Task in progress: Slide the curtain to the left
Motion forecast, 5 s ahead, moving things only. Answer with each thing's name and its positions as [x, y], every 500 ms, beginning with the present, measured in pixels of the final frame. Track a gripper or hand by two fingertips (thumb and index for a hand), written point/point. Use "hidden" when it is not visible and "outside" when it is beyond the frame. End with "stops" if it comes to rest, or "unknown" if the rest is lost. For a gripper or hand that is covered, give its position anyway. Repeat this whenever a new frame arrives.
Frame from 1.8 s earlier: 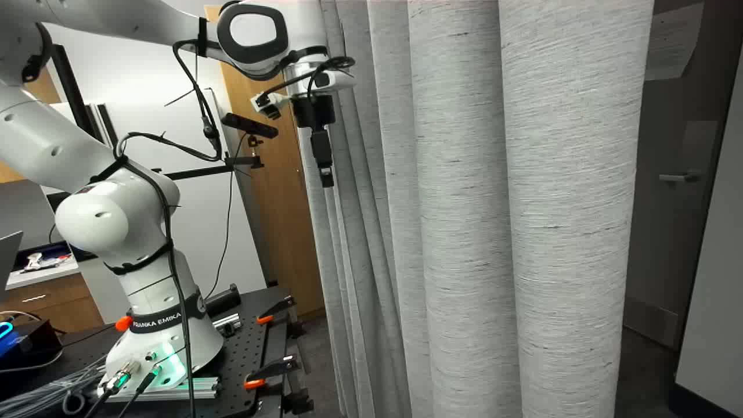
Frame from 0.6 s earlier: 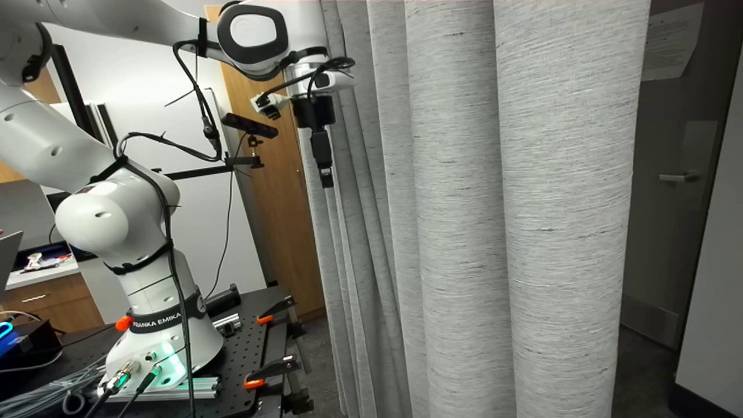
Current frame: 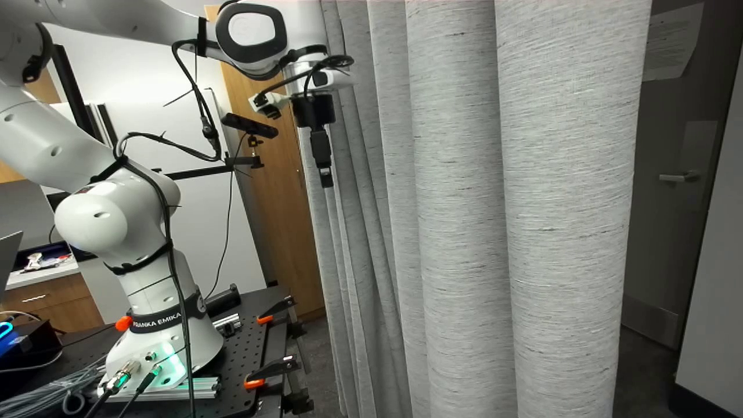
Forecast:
gripper: [328, 186]/[327, 180] [331, 176]/[340, 169] [334, 169]/[348, 161] [328, 173]/[345, 165] [300, 164]/[329, 162] [328, 63]/[360, 78] [342, 22]/[376, 43] [372, 8]/[404, 33] outside outside outside

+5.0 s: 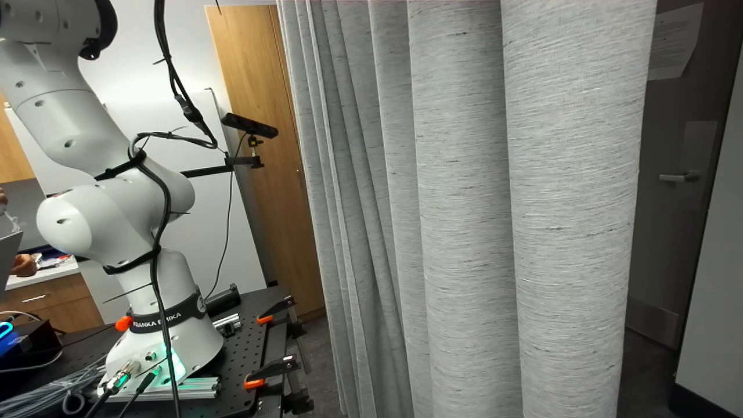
light gray curtain: [477, 201] [477, 201] [479, 201] [482, 200] [462, 202] [428, 206] [416, 206] [403, 203] [404, 206] [388, 205] [372, 204]
human hand on the right: [2, 190]/[7, 199] [6, 176]/[19, 176] [2, 175]/[12, 174] [4, 168]/[17, 166] [10, 159]/[27, 158] [35, 171]/[49, 164] [58, 179]/[71, 175] [71, 181]/[83, 178] [56, 173]/[70, 171] [40, 175]/[54, 172] [24, 176]/[37, 173]
gripper: outside outside outside outside outside outside outside outside [418, 1]/[418, 2] [390, 19]/[390, 20] [369, 28]/[369, 28]

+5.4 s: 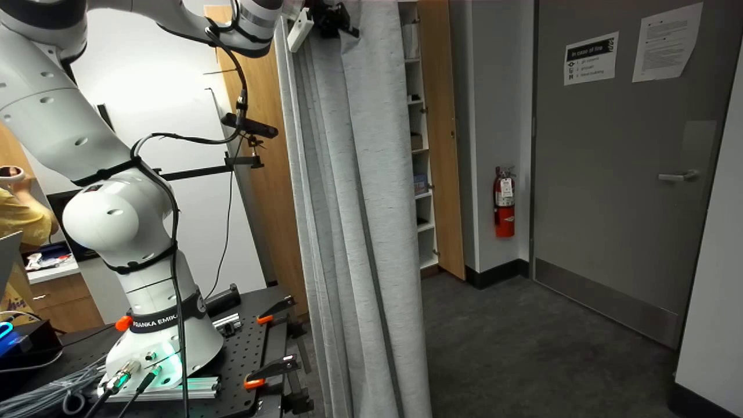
light gray curtain: [359, 203] [356, 205] [354, 207] [355, 206] [356, 206] [357, 205] [372, 207] [385, 208] [392, 208] [380, 208] [359, 209]
human hand on the left: outside outside outside outside outside [22, 248]/[29, 255] [23, 252]/[29, 259] [21, 258]/[28, 264] [19, 260]/[26, 266] [17, 260]/[24, 267] [13, 272]/[20, 284]
human hand on the right: [12, 178]/[24, 174] [6, 175]/[15, 174] [14, 176]/[28, 173] outside outside [39, 171]/[53, 166] [36, 165]/[52, 161] [12, 159]/[37, 156] outside outside outside
gripper: [358, 34]/[357, 35] [349, 39]/[348, 39] [346, 40]/[345, 40] [344, 44]/[343, 44] [342, 44]/[342, 44] [347, 76]/[343, 80] [377, 126]/[362, 138] [411, 89]/[393, 114] [375, 52]/[371, 83] [357, 44]/[367, 70] [357, 45]/[370, 67]

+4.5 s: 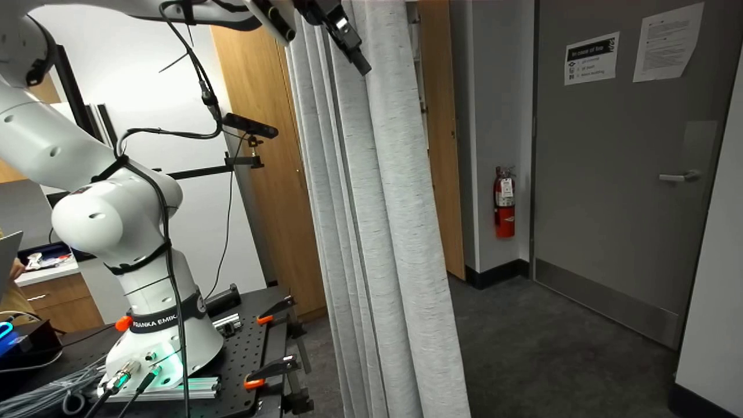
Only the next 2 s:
light gray curtain: [378, 208] [358, 209] [362, 207] [369, 205] [382, 208]
human hand on the left: [17, 260]/[24, 267] [13, 273]/[20, 286] outside outside outside

